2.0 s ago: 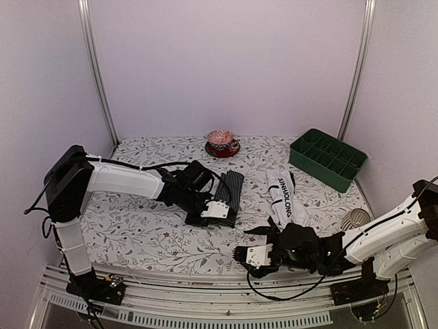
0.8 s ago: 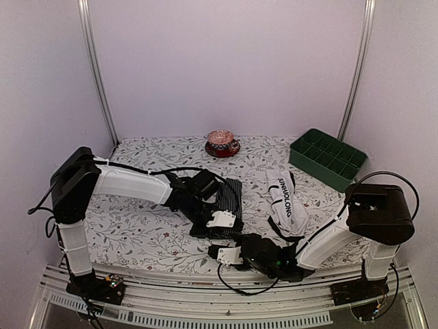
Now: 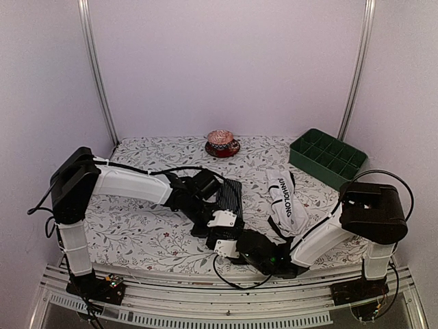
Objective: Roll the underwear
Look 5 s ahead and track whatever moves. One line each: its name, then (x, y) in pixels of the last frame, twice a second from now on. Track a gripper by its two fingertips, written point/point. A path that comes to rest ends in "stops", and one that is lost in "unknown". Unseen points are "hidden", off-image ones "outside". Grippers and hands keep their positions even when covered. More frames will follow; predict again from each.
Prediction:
robot's left gripper: (223, 237)/(222, 238) (222, 228)/(217, 244) (200, 205)/(194, 235) (197, 220)/(192, 246) (211, 239)/(203, 255) (220, 239)/(213, 251) (224, 231)/(219, 242) (224, 231)/(222, 237) (222, 235)/(221, 236) (220, 236)/(220, 236) (220, 240)/(219, 241)
robot's right gripper: (227, 241)/(231, 228) (228, 237)/(228, 237) (225, 241)/(225, 240) (225, 239)/(225, 238) (226, 241)/(227, 241) (227, 242)/(227, 242) (227, 242)/(228, 241) (228, 241)/(228, 241) (234, 239)/(239, 232) (255, 223)/(267, 205) (239, 247)/(244, 225)

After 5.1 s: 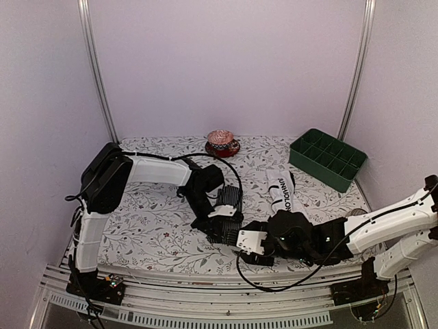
robot's left gripper: (220, 242)/(219, 242) (216, 248)/(216, 249) (217, 248)/(215, 250) (212, 236)/(201, 253) (199, 216)/(192, 242) (209, 225)/(202, 252) (221, 232)/(216, 252) (224, 234)/(222, 244) (225, 239)/(225, 241) (227, 240)/(227, 242) (229, 241)/(228, 242)
robot's right gripper: (236, 251)/(240, 230) (227, 256)/(227, 240) (225, 250)/(225, 245) (222, 250)/(222, 248) (224, 248)/(224, 247) (229, 245)/(229, 244) (229, 245)/(229, 244) (229, 245)/(229, 244) (232, 246)/(234, 238) (252, 212)/(265, 191) (240, 240)/(250, 207)

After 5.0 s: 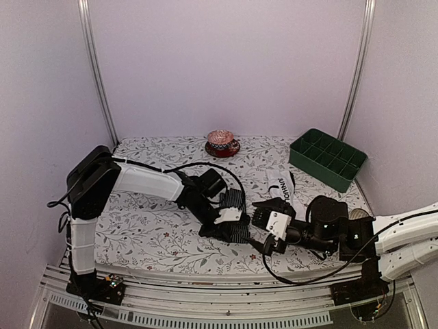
robot's left gripper: (229, 241)/(229, 242) (228, 244)/(228, 245) (228, 245)/(227, 246) (228, 245)/(227, 246) (227, 243)/(224, 250) (211, 232)/(204, 252) (206, 225)/(201, 250) (216, 230)/(212, 253) (220, 236)/(217, 252) (221, 239)/(220, 245) (225, 242)/(224, 243)
robot's right gripper: (241, 237)/(252, 204) (232, 255)/(234, 235) (231, 249)/(232, 235) (232, 246)/(233, 238) (233, 244)/(233, 241) (232, 244)/(233, 242) (233, 242)/(234, 241) (230, 245)/(230, 243) (229, 247)/(229, 246) (229, 247)/(230, 246) (234, 249)/(236, 241)

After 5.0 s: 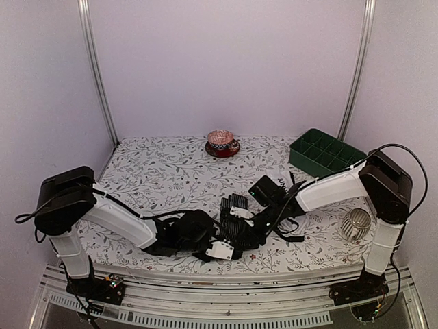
black striped underwear: (233, 223) (234, 222) (234, 221) (234, 222) (233, 223) (233, 223) (232, 223) (235, 226) (237, 230) stops
robot's left gripper: (225, 242)/(224, 243) (226, 241)/(225, 243) (226, 242)/(226, 244) (227, 244)/(226, 245) (226, 246)/(225, 246) (225, 246)/(224, 248) (218, 236)/(212, 254) (216, 233)/(210, 260) (220, 234)/(217, 261) (223, 238)/(221, 259) (227, 244)/(227, 251)
robot's right gripper: (234, 249)/(236, 241) (245, 224)/(253, 204) (245, 239)/(253, 210) (231, 252)/(233, 233) (233, 251)/(234, 238) (234, 245)/(234, 242) (231, 246)/(231, 244) (234, 247)/(235, 245) (235, 251)/(235, 250) stops

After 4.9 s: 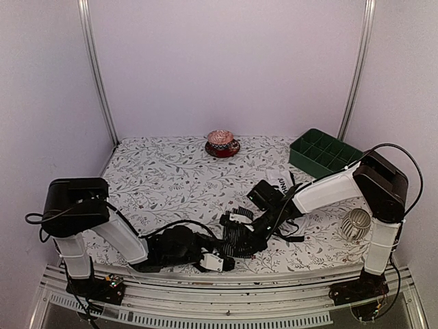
black striped underwear: (237, 233) (245, 227) (251, 223) (255, 222) (255, 221) (256, 221) (256, 221) (256, 221) (257, 221) (253, 222) (246, 222)
robot's left gripper: (227, 242)/(226, 253) (231, 244)/(231, 246) (237, 239)/(236, 241) (241, 238)/(241, 240) (242, 238)/(242, 240) (242, 239)/(242, 240) (242, 239)/(242, 241) (243, 240)/(243, 242) (243, 240)/(243, 242) (230, 230)/(225, 253) (213, 219)/(210, 247)
robot's right gripper: (235, 254)/(235, 253) (239, 253)/(240, 244) (244, 231)/(254, 206) (259, 211)/(277, 188) (235, 254)/(239, 232) (244, 247)/(245, 231) (247, 247)/(249, 232) (251, 244)/(253, 233) (256, 239)/(257, 236) (244, 246)/(245, 242) (241, 241)/(242, 238)

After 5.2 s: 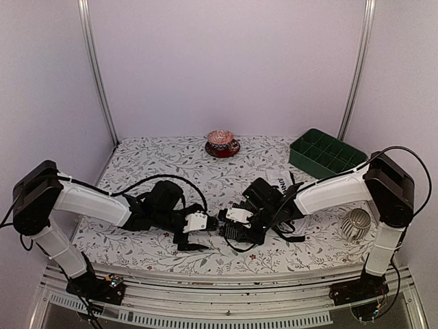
black striped underwear: (244, 222) (231, 229) (227, 232) (227, 231) (228, 226) (229, 221) (230, 219) (229, 218) (227, 219) (225, 220) (222, 223)
robot's left gripper: (211, 220)/(208, 248) (218, 227)/(215, 249) (216, 234)/(215, 245) (218, 239)/(218, 241) (222, 235)/(221, 238) (223, 231)/(223, 233) (221, 231)/(221, 232) (220, 232)/(220, 233) (220, 232)/(219, 233) (210, 216)/(209, 231) (198, 199)/(198, 225)
robot's right gripper: (238, 240)/(239, 237) (225, 245)/(225, 243) (225, 247)/(225, 245) (232, 250)/(233, 238) (250, 223)/(258, 198) (240, 236)/(247, 207) (235, 246)/(236, 224) (233, 237)/(234, 227) (233, 234)/(233, 227) (230, 233)/(231, 227) (226, 237)/(227, 232)

